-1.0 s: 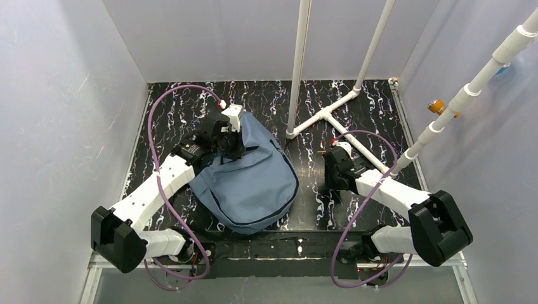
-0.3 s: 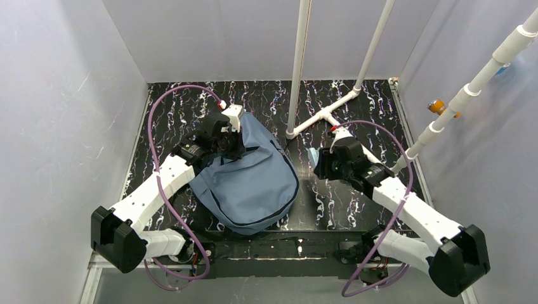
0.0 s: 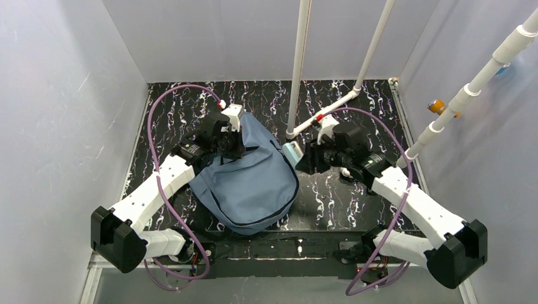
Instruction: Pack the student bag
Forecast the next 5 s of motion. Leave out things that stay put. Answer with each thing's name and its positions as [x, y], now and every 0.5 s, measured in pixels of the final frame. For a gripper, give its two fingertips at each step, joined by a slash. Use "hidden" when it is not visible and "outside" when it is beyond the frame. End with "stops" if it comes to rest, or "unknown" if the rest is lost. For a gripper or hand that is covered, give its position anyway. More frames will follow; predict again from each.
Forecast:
light blue stapler: [293, 155] [256, 169] [249, 162] hidden hidden [248, 154] hidden hidden hidden hidden hidden
robot's left gripper: [246, 149]/[246, 149] [246, 149]/[246, 149] [246, 149]/[246, 149] [244, 146]/[244, 146] [245, 148]/[245, 148] [245, 148]/[245, 148] [245, 148]/[245, 148] [244, 149]/[245, 149] [210, 139]/[225, 141] [169, 147]/[187, 145] [173, 152]/[191, 149]
robot's right gripper: [296, 167]/[304, 164] [261, 181]/[268, 175] [254, 170]/[262, 164] [240, 156]/[253, 149] [249, 160]/[265, 151] [253, 158]/[253, 158] [241, 150]/[244, 149] [251, 155]/[263, 149] [239, 144]/[259, 133] [209, 161]/[220, 153] [217, 161]/[221, 158]

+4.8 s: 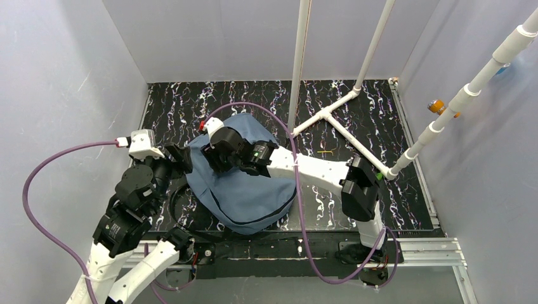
robot's left gripper: [169, 148]/[187, 146] [175, 154]/[192, 152] [191, 166]/[207, 164] [212, 173]/[228, 172] [220, 169]/[220, 168] [219, 170]/[219, 170] [219, 171]/[219, 171] [220, 171]/[220, 171] [220, 171]/[220, 171] [217, 173]/[218, 173] [199, 161]/[218, 159]
robot's right gripper: [211, 165]/[222, 156] [218, 161]/[219, 160] [220, 159]/[220, 159] [223, 154]/[223, 154] [231, 150]/[231, 150] [256, 136]/[256, 136] [267, 136]/[267, 136] [269, 137]/[269, 137] [270, 138]/[270, 138] [282, 141]/[287, 139] [282, 131]/[305, 122]

